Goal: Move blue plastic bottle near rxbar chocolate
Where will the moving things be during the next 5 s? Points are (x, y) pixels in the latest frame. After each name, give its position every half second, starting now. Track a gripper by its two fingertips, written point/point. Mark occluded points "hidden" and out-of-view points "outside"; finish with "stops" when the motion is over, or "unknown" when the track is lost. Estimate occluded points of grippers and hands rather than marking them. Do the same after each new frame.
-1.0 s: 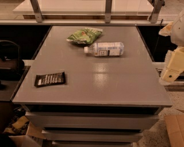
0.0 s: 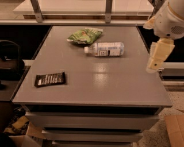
clear blue plastic bottle: (105, 49) (105, 49) (105, 49) (105, 49) (105, 49) (105, 49) (104, 48) (101, 43) (98, 37) (95, 37) (88, 38)
robot gripper: (150, 71)/(144, 27) (138, 67)/(131, 28) (127, 62)/(117, 30) (118, 60)/(107, 32) (115, 63)/(106, 37) (113, 61)/(106, 41) (111, 55)/(108, 42) (108, 50)/(105, 36) (105, 45)/(101, 31) (103, 45)/(99, 31) (97, 45)/(91, 30)

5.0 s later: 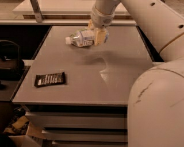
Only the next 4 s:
clear blue plastic bottle: (88, 38) (77, 44) (66, 50) (59, 54) (57, 56) (55, 58) (55, 59) (56, 60) (57, 61)
robot gripper: (97, 45)/(91, 30) (87, 50)/(79, 36) (77, 55)/(68, 41) (70, 58)/(59, 45) (68, 61)/(57, 48) (66, 63)/(56, 50) (66, 64)/(55, 51) (68, 65)/(55, 51) (70, 68)/(53, 50)

